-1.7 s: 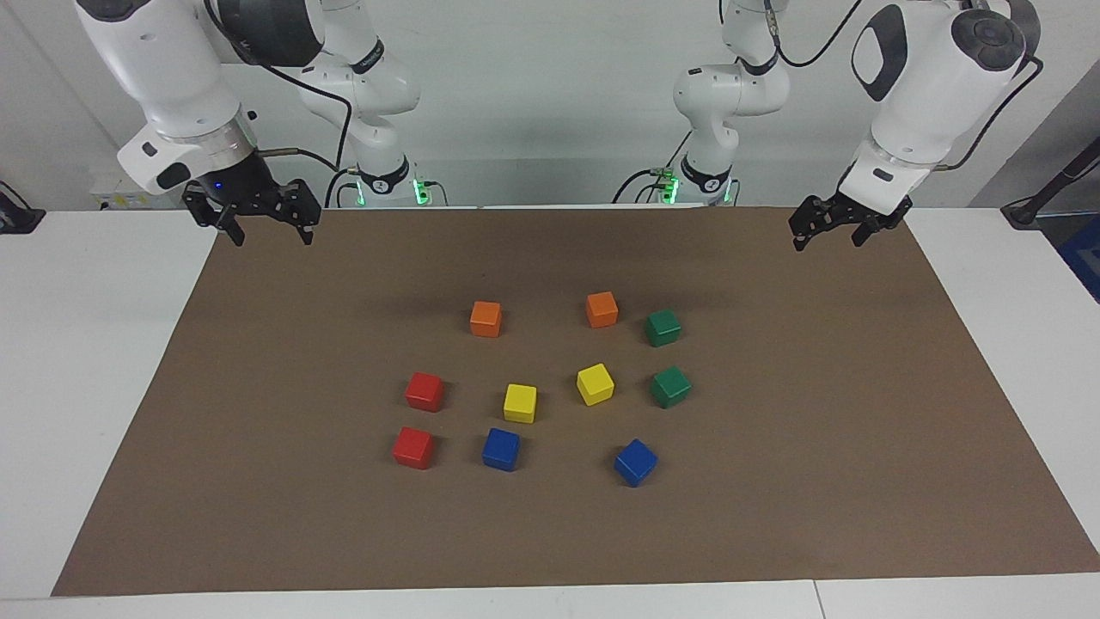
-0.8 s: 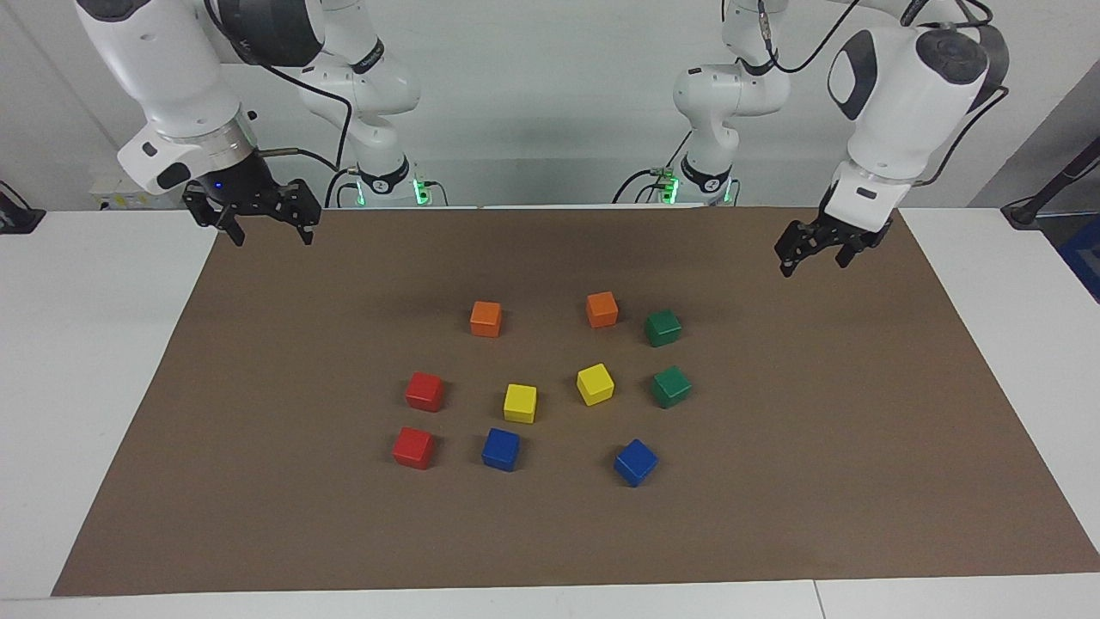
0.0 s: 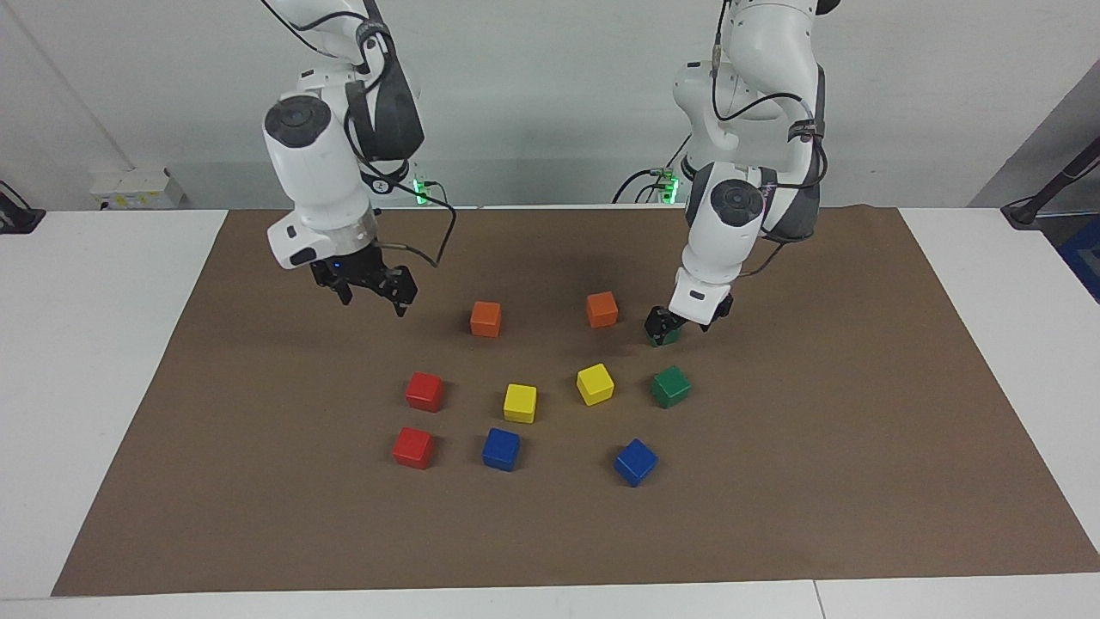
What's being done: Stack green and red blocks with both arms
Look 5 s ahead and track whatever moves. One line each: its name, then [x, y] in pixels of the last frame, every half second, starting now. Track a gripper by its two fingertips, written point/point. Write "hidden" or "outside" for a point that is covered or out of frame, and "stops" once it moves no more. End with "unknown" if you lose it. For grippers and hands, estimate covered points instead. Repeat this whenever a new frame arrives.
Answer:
green cube: [663, 327] [662, 329] [709, 334] [806, 344] [814, 353] stops
green cube: [670, 387] [670, 387] [670, 387] [670, 387] [670, 387] [670, 387] [670, 387] [671, 387] [694, 380] [735, 367] [856, 331]
red cube: [424, 392] [424, 392] [424, 392] [424, 392] [419, 394] [379, 381] [318, 377] [302, 381] stops
robot's left gripper: [660, 341]/[701, 328] [636, 340]/[673, 325] [670, 340]/[692, 331] [788, 351]/[814, 348] [800, 357]/[825, 354] [794, 360]/[837, 355] [704, 381]/[742, 359] [675, 400]/[707, 374] [654, 397]/[688, 376] [722, 372]/[745, 360] [828, 333]/[854, 330]
robot's right gripper: [350, 303]/[400, 314] [382, 348]/[425, 364] [394, 369]/[436, 384] [405, 379]/[443, 393] [412, 386]/[437, 394] [382, 375]/[408, 381] [295, 373]/[323, 373] [290, 377]/[318, 376] [278, 375]/[326, 374] [274, 361]/[329, 360] [354, 390]/[406, 399]

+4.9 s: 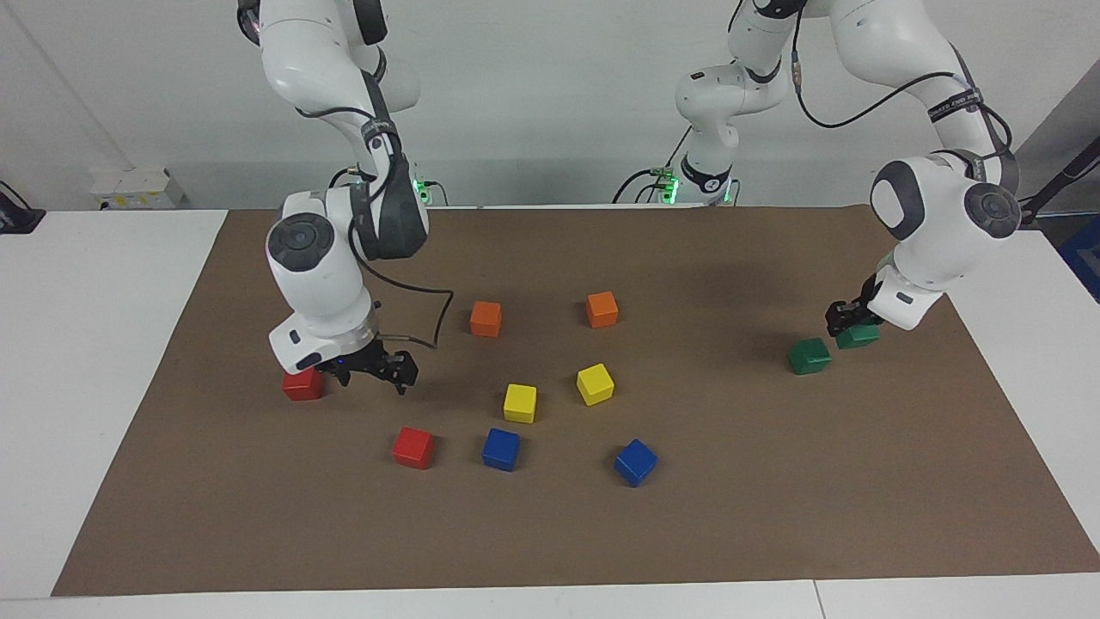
green cube: [858, 330] [841, 335] [825, 340] stops
red cube: [412, 447] [412, 448] [412, 449] [410, 449] [357, 417] [302, 371] [289, 365] [288, 369] stops
robot's left gripper: [833, 331]/[859, 328] [808, 342]/[834, 339] [804, 342]/[829, 340] [803, 342]/[829, 340] [821, 319]/[868, 316] [843, 245]/[896, 241] [825, 259]/[880, 257] [820, 255]/[874, 254] [814, 255]/[867, 254] [816, 256]/[870, 254] [799, 256]/[852, 253]
robot's right gripper: [348, 384]/[400, 392] [380, 428]/[429, 439] [386, 447]/[430, 456] [393, 452]/[421, 458] [361, 436]/[391, 439] [285, 367]/[315, 367] [272, 369]/[302, 368] [273, 373]/[303, 373] [276, 376]/[305, 376] [266, 373]/[316, 372] [245, 319]/[301, 316]

